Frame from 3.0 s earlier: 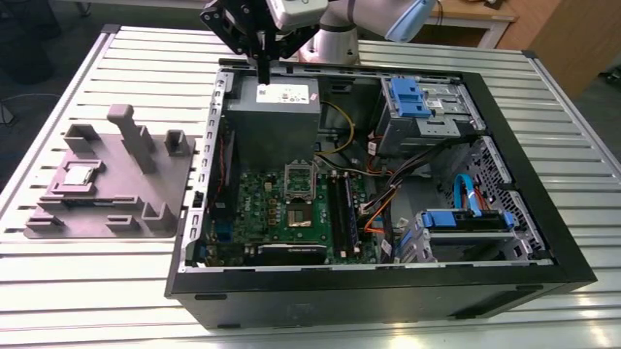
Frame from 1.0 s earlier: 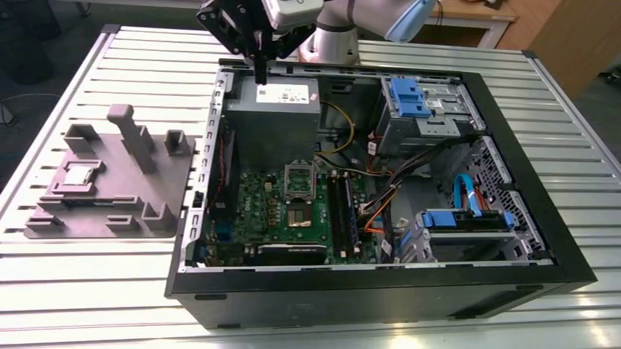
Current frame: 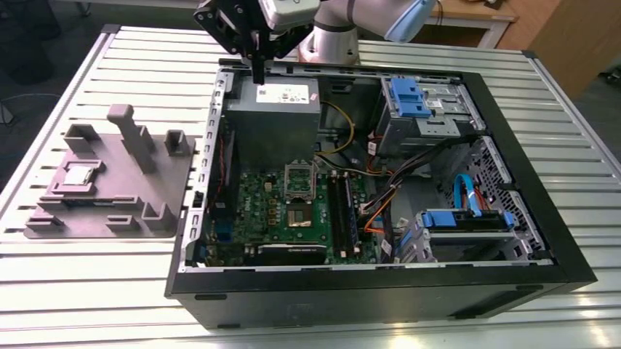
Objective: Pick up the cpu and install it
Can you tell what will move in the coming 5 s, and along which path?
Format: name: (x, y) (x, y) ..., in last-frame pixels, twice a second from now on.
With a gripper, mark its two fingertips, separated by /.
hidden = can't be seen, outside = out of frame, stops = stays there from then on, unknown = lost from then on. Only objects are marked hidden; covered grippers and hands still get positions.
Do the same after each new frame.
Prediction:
gripper: (261, 84)/(261, 84) (260, 84)/(259, 84) (257, 84)/(257, 84) (254, 84)/(254, 84) (252, 84)/(252, 84) (250, 84)/(250, 84) (248, 84)/(248, 84) (246, 84)/(246, 84) stops

